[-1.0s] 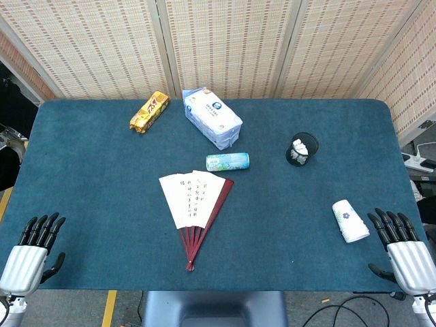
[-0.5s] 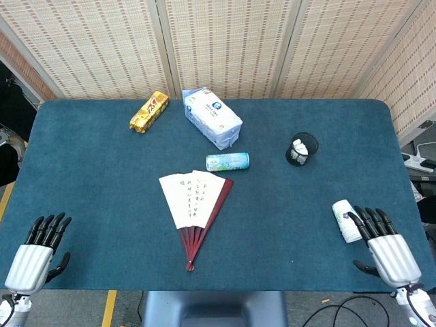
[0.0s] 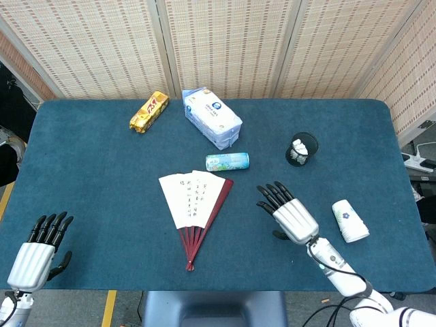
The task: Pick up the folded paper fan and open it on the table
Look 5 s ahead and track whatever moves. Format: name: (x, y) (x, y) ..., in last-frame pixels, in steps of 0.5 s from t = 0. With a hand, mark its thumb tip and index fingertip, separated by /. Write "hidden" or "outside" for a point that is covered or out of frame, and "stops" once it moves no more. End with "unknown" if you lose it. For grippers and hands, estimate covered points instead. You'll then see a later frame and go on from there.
paper folding fan with red ribs: (195, 206) (195, 206) (195, 206) (195, 206) (193, 205) (187, 200) (177, 194) (164, 192) (153, 193) (149, 193) (143, 196)
left robot hand: (70, 252)/(72, 217) (64, 251)/(65, 217) (61, 250)/(61, 215) (59, 249)/(58, 214) (59, 248)/(58, 213) (61, 246)/(62, 213) (73, 238)/(74, 210) (98, 226)/(93, 203) (117, 222)/(103, 195) (128, 223)/(116, 194) (131, 215)/(120, 194)
right robot hand: (273, 232)/(258, 204) (225, 225)/(211, 207) (210, 223)/(199, 209) (208, 221)/(199, 206) (204, 217)/(196, 202) (196, 211)/(186, 196) (183, 203)/(174, 186) (172, 198)/(166, 176) (160, 199)/(157, 177) (153, 198)/(152, 182) (148, 201)/(147, 188)

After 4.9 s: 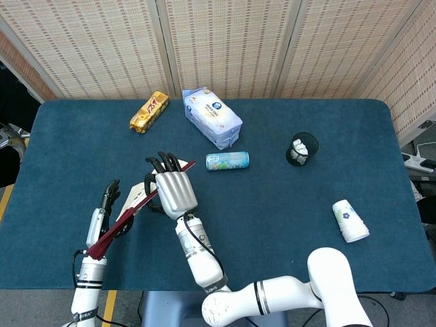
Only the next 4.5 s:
paper folding fan with red ribs: (144, 196) (140, 200) (139, 196) (146, 185) (142, 182) (141, 178) (166, 193) (175, 205) (184, 215) (189, 220)
left robot hand: (132, 216)/(120, 193) (124, 213)/(121, 200) (107, 206)/(104, 193) (89, 193)/(92, 185) (80, 186)/(85, 180) (77, 183)/(82, 176) (96, 203)/(95, 176) (98, 218)/(91, 182) (98, 230)/(93, 191) (100, 233)/(98, 199)
right robot hand: (148, 201)/(147, 187) (148, 201)/(148, 190) (155, 192)/(156, 183) (172, 186)/(173, 178) (179, 189)/(180, 180) (186, 192)/(185, 183) (207, 208)/(203, 196) (224, 230)/(215, 214) (235, 245)/(224, 229) (244, 249)/(223, 225)

